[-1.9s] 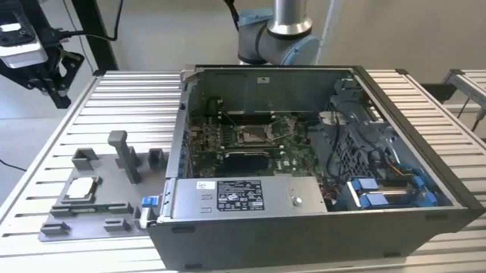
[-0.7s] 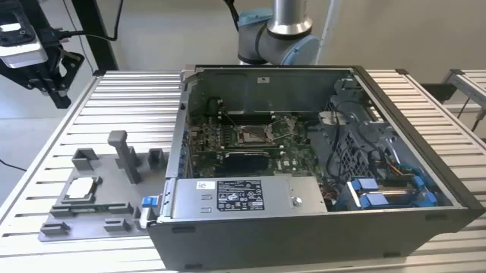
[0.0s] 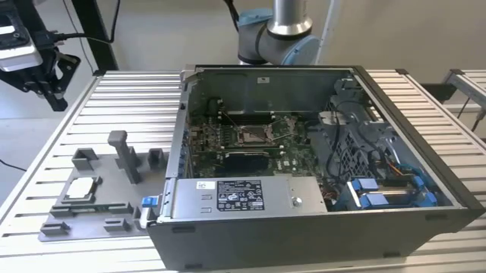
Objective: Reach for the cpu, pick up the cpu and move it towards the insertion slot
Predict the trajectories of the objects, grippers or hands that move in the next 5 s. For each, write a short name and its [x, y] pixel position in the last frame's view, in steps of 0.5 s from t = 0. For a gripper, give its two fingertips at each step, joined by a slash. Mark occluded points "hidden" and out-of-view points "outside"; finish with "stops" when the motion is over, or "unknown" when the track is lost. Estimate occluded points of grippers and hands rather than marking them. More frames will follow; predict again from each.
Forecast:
gripper: [59, 104]/[59, 104] [53, 108]/[53, 108] [48, 110]/[48, 110] [46, 110]/[46, 110] [45, 110]/[45, 110] [70, 105]/[13, 104] [70, 105]/[13, 104] [70, 105]/[13, 104] [70, 105]/[13, 105] [71, 108]/[15, 107] [73, 111]/[17, 110]

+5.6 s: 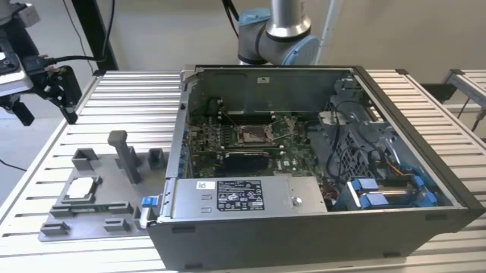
gripper: [74, 114]/[19, 114] [75, 117]/[21, 117] [77, 120]/[24, 120] [79, 124]/[26, 124] [80, 128]/[28, 128] [82, 131]/[30, 131] [83, 134]/[32, 134] [85, 136]/[34, 137] [86, 139]/[36, 140] [86, 142]/[37, 143] [87, 147]/[37, 147]

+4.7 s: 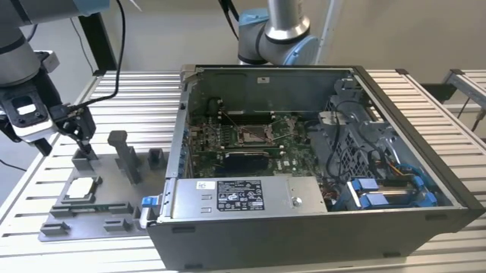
gripper: [87, 144]/[37, 145] [87, 148]/[37, 149] [87, 152]/[37, 153] [87, 155]/[38, 156] [88, 158]/[39, 159] [89, 160]/[41, 161] [90, 162]/[43, 164] [91, 164]/[44, 166] [92, 166]/[46, 168] [93, 168]/[46, 170] [93, 171]/[47, 172]

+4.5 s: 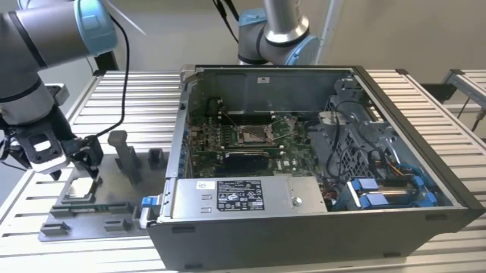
gripper: [93, 168]/[46, 170] [93, 171]/[47, 172] [93, 173]/[47, 175] [93, 175]/[47, 177] [94, 176]/[48, 179] [94, 178]/[49, 180] [95, 179]/[49, 181] [95, 179]/[50, 182] [95, 179]/[50, 182] [95, 179]/[50, 182] [75, 184]/[75, 184]

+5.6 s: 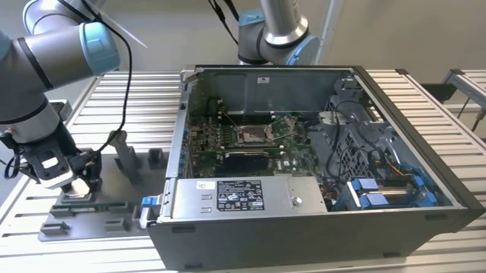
silver square CPU: [80, 187] [77, 184] [74, 181] [70, 177] [67, 172] [64, 168] [61, 164] [58, 160] [55, 157] [53, 155] [52, 153]
gripper: [75, 184]/[75, 184] [74, 183]/[74, 183] [71, 179]/[71, 179] [69, 176]/[69, 176] [68, 173]/[68, 173] [63, 167]/[63, 167] [59, 160]/[59, 160] [56, 155]/[56, 155] [55, 153]/[55, 153] stops

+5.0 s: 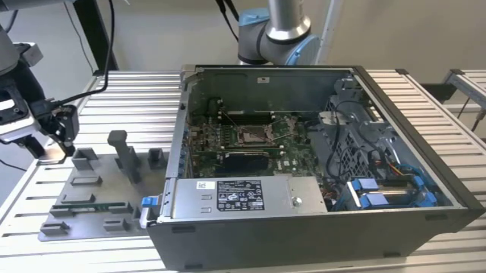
silver square CPU: [52, 153] [51, 152] [49, 150] [48, 148] [47, 147] [45, 146] [44, 144] [42, 142] [40, 139] [38, 137] [36, 135]
gripper: [53, 150]/[53, 150] [52, 149]/[52, 149] [51, 147]/[51, 147] [50, 146]/[50, 146] [49, 145]/[49, 145] [48, 143]/[48, 143] [46, 141]/[46, 141] [45, 139]/[45, 139] [44, 137]/[44, 137] [42, 134]/[42, 134] [40, 131]/[40, 131]

